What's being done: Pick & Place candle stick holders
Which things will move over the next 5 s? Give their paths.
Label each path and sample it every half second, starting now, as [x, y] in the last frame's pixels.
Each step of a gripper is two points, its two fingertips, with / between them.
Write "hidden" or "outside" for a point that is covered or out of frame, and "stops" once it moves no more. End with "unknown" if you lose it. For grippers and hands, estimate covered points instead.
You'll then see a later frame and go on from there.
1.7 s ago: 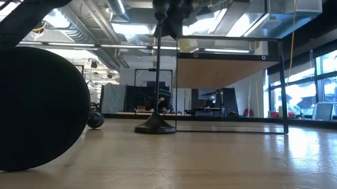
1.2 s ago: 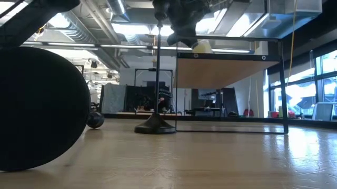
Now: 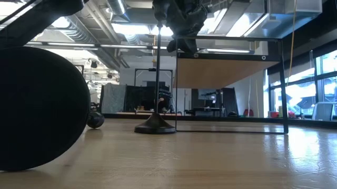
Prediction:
robot's left gripper: [196, 58]/[196, 58] [196, 62]/[196, 62] [196, 62]/[197, 61] [195, 45]/[196, 44] [186, 58]/[186, 58] [189, 65]/[189, 65] [196, 66]/[196, 66] [183, 62]/[183, 62] [165, 24]/[165, 24] [153, 4]/[153, 4] outside

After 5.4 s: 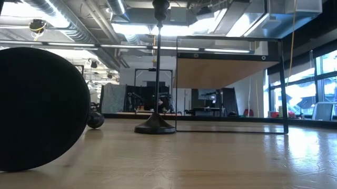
robot's left gripper: outside [42, 13]/[42, 13] [30, 45]/[30, 45] [46, 81]/[46, 81] [70, 82]/[70, 82] [53, 75]/[53, 74] [68, 82]/[68, 72] [59, 109]/[48, 107] [57, 103]/[45, 95] [47, 99]/[40, 86] [71, 79]/[70, 72]

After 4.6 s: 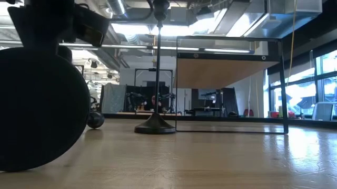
robot's left gripper: [50, 94]/[46, 81] [73, 80]/[72, 74] [80, 81]/[77, 78] [74, 97]/[67, 94] [74, 97]/[72, 93] [69, 106]/[67, 104] [67, 114]/[64, 116] [77, 97]/[77, 98] [61, 110]/[66, 115] [64, 115]/[70, 118] [49, 123]/[54, 127]

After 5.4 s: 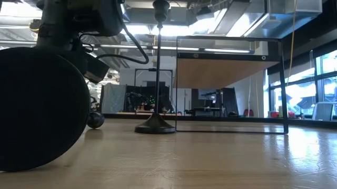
grey-white candle: hidden hidden hidden [105, 16] [125, 0] hidden hidden hidden hidden hidden hidden
robot's left gripper: [43, 124]/[46, 127] [39, 124]/[44, 126] [53, 86]/[69, 76] [112, 18]/outside [142, 6]/outside outside outside outside outside stops

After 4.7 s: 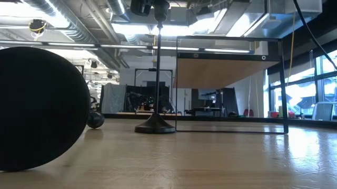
robot's right gripper: outside outside outside outside outside outside outside outside outside outside outside/[147, 0]

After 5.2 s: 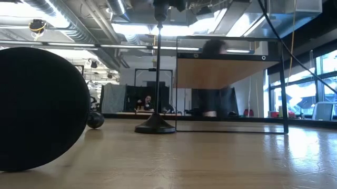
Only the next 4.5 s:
robot's right gripper: outside/[146, 6] [150, 18]/[157, 28] [167, 31]/[172, 39] [178, 43]/[181, 52] [180, 51]/[182, 60] [184, 58]/[187, 66] [181, 61]/[185, 67] [183, 64]/[187, 69] [183, 66]/[188, 70] [185, 69]/[192, 72]

